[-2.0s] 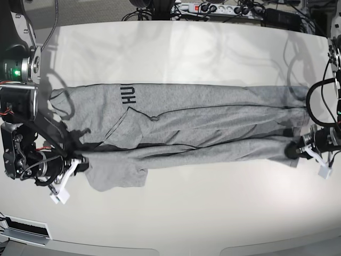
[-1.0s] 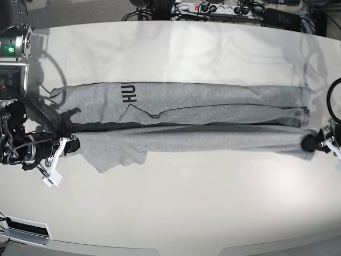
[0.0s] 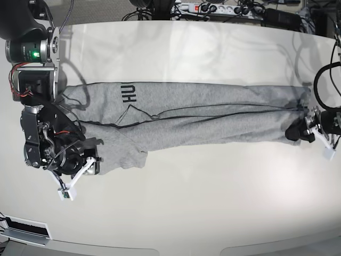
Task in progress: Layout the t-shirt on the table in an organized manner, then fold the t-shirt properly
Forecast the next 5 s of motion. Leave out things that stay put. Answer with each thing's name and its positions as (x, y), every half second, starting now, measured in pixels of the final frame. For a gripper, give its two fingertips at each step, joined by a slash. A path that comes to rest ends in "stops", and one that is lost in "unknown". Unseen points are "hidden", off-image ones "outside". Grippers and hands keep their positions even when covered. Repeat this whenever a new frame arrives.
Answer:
gray printed t-shirt: (174, 117) (174, 117) (175, 117) (178, 115) stops
robot's left gripper: (297, 128)/(289, 131) (291, 127)/(284, 130) (292, 127)/(284, 130) (292, 127)/(284, 130) (292, 127)/(284, 130) (314, 132)/(307, 135) (318, 134)/(314, 137) (309, 131)/(305, 134) (310, 132)/(305, 135) (315, 135)/(312, 138) (319, 118)/(311, 123)
robot's right gripper: (101, 169)/(83, 171) (104, 158)/(93, 160) (110, 163)/(109, 164) (111, 120)/(110, 120) (99, 98)/(98, 99) (89, 102)/(75, 112) (102, 139)/(102, 139) (117, 129)/(116, 130) (131, 109)/(130, 109) (114, 122)/(114, 122) (104, 111)/(103, 112)

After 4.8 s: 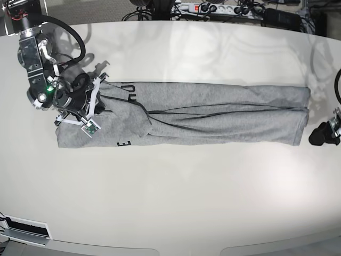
gray printed t-shirt: (180, 114) (180, 115) (180, 115) (179, 114) (188, 114) (183, 115) (170, 115) (159, 115) (156, 114) stops
robot's left gripper: (319, 129)/(312, 135) (321, 112)/(310, 116) (304, 115)/(293, 118) (290, 108)/(289, 109) (310, 123)/(308, 124) (292, 134)/(291, 134) (253, 137)/(252, 138) (222, 133)/(221, 133) (215, 137)/(211, 138) (226, 138)/(226, 138) (282, 138)/(282, 138)
robot's right gripper: (104, 110)/(104, 111) (106, 108)/(105, 109) (108, 105)/(108, 106) (110, 106)/(109, 106) (110, 106)/(110, 106) (111, 106)/(110, 106) (113, 107)/(113, 107) (113, 107)/(113, 107) (114, 107)/(113, 107) (112, 142)/(111, 143) (68, 147)/(54, 148)

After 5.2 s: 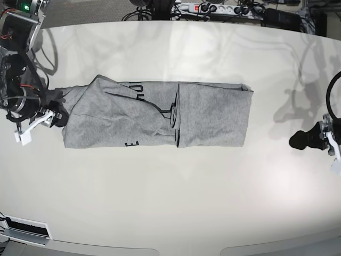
gray printed t-shirt: (156, 114) (156, 114) (156, 114) (156, 114) (156, 114) (150, 115) (143, 117) (177, 116) (204, 106) stops
robot's left gripper: (293, 138)/(293, 138) (295, 138)/(295, 138) (295, 137)/(295, 137) (295, 137)/(295, 137) (295, 137)/(295, 137) (295, 138)/(294, 138) (293, 138)/(293, 138) (293, 138)/(293, 138) (293, 136)/(293, 136) (262, 120)/(262, 120) (220, 67)/(220, 67)
robot's right gripper: (70, 124)/(58, 122) (82, 117)/(74, 112) (84, 116)/(77, 111) (87, 116)/(82, 111) (95, 118)/(89, 113) (76, 128)/(75, 127) (84, 137)/(81, 138) (191, 120)/(188, 124) (261, 123)/(244, 158) (194, 147)/(193, 148) (174, 146)/(173, 147)

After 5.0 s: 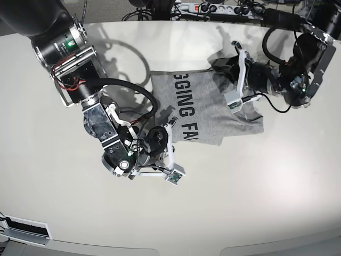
gray printed t-shirt: (205, 105) (207, 100) (198, 118) (197, 120) (199, 121) (203, 121) stops
robot's left gripper: (220, 67)/(220, 67) (219, 64)/(219, 63) (229, 108)/(229, 108) (243, 146)/(243, 146) (289, 153)/(289, 153) (293, 127)/(293, 127) (279, 95)/(279, 94) (281, 49)/(281, 49) outside outside outside
robot's right gripper: (174, 146)/(173, 147) (175, 123)/(175, 124) (169, 100)/(169, 101) (155, 129)/(155, 129) (154, 102)/(154, 103) (186, 90)/(185, 91) (192, 80)/(191, 80) (125, 44)/(124, 44) outside outside outside

